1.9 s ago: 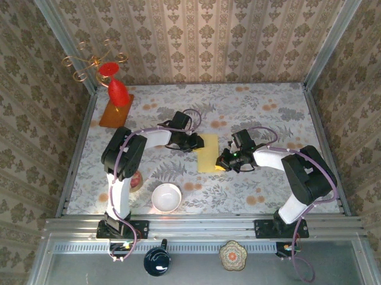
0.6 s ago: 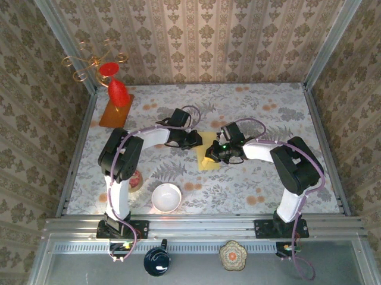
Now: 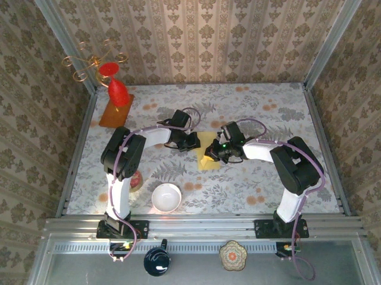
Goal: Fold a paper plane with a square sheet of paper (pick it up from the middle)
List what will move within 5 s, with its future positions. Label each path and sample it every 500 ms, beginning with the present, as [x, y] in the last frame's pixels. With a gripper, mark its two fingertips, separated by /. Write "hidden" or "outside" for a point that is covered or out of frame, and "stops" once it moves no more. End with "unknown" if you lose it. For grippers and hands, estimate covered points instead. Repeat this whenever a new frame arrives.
robot's left gripper: [198, 147]/[199, 147] [198, 148]/[199, 147] [198, 148]/[199, 147] [198, 148]/[199, 147] [198, 148]/[199, 147] [198, 148]/[199, 147] [198, 148]/[199, 147] [197, 147]/[199, 147] [191, 133]/[194, 132] [192, 139]/[194, 139] [201, 151]/[201, 150]
robot's right gripper: [205, 155]/[205, 155] [204, 154]/[205, 154] [203, 152]/[203, 152] [203, 152]/[204, 152] [204, 151]/[204, 152] [204, 152]/[205, 153] [204, 153]/[204, 153] [204, 153]/[204, 153] [200, 149]/[205, 153] [203, 152]/[205, 154] [204, 153]/[205, 154]

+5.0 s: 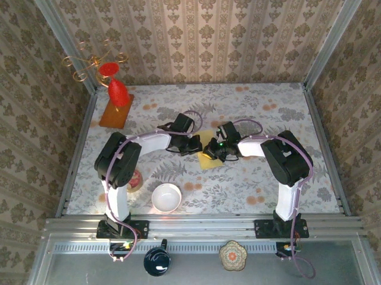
robot's left gripper: [201, 151]/[201, 150] [200, 152]/[201, 151] [199, 152]/[199, 152] [199, 152]/[199, 152] [200, 148]/[200, 148] [204, 158]/[205, 158] [204, 160]/[204, 160] [202, 162]/[203, 162] [195, 170]/[195, 170] [205, 157]/[205, 157] [200, 165]/[200, 165]

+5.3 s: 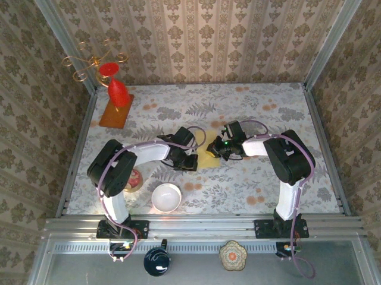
robot's left gripper: [195, 170]/[195, 170] [201, 159]/[201, 159] [199, 161]/[199, 161] [198, 162]/[199, 162] [198, 162]/[199, 162] [198, 162]/[199, 162] [201, 154]/[203, 153] [199, 151]/[202, 151] [198, 152]/[201, 151] stops
robot's right gripper: [209, 151]/[209, 152] [209, 151]/[209, 152] [211, 152]/[211, 152] [205, 155]/[206, 155] [206, 155]/[207, 155] [219, 146]/[220, 146] [217, 148]/[221, 150] [213, 152]/[218, 156] [211, 150]/[214, 153] [209, 150]/[211, 152] [209, 151]/[209, 151]

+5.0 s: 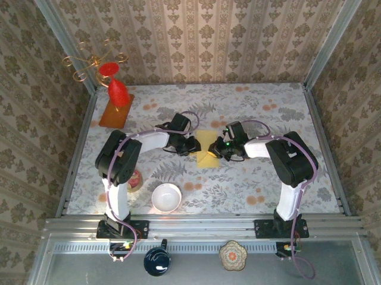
yellow paper sheet: [207, 149] [207, 137] [207, 128] [206, 123] [206, 120] [205, 123] [202, 126] hidden [197, 144] stops
robot's left gripper: [196, 152]/[200, 150] [181, 140]/[189, 135] [185, 134]/[197, 125] [196, 132]/[204, 123] [201, 130]/[205, 125] [202, 131]/[204, 128] [195, 135]/[196, 134] [180, 133]/[182, 133] [192, 148]/[197, 150] [187, 144]/[200, 143] [170, 155]/[183, 150]
robot's right gripper: [209, 151]/[209, 151] [211, 136]/[211, 137] [209, 125]/[210, 126] [208, 119]/[208, 119] [208, 118]/[208, 118] [209, 120]/[209, 121] [223, 124]/[227, 129] [236, 126]/[242, 132] [248, 135]/[254, 141] [234, 138]/[241, 143] [196, 152]/[199, 154]

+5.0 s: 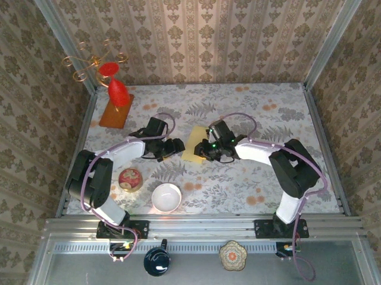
yellow paper sheet: [197, 144] [197, 145] [202, 146] [207, 146] [211, 147] [210, 147] [209, 148] [206, 149] [201, 148] [196, 147] [195, 146]
robot's left gripper: [170, 155]/[183, 150] [173, 154]/[185, 148] [177, 154]/[188, 147] [186, 159]/[196, 154] [191, 160]/[198, 157] [194, 157]/[200, 153] [198, 151]/[201, 149] [201, 149]/[201, 149] [190, 149]/[191, 148] stops
robot's right gripper: [196, 152]/[199, 154] [195, 158]/[199, 160] [208, 161]/[211, 163] [211, 153]/[214, 155] [210, 156]/[213, 158] [210, 157]/[212, 158] [210, 157]/[212, 158] [210, 155]/[214, 157] [199, 151]/[208, 148] [193, 162]/[200, 152] [193, 161]/[199, 151]

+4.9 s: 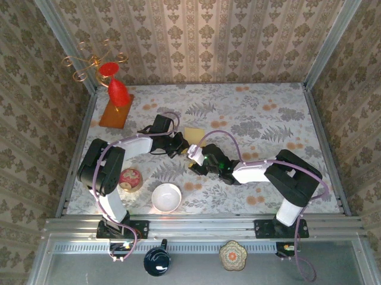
yellow paper sheet: [195, 146] [195, 144] [191, 146] [191, 151] [192, 156] stops
robot's left gripper: [189, 148]/[190, 148] [189, 148]/[190, 148] [180, 149]/[184, 145] [188, 140]/[192, 138] [193, 150]/[194, 150] [193, 151]/[194, 150] [194, 150]/[195, 150] [194, 151]/[195, 150] [192, 146]/[194, 146] [188, 151]/[189, 150] [188, 151]/[189, 150]
robot's right gripper: [192, 162]/[199, 152] [194, 156]/[198, 150] [195, 156]/[196, 156] [193, 165]/[193, 165] [194, 169]/[195, 169] [199, 165]/[199, 165] stops

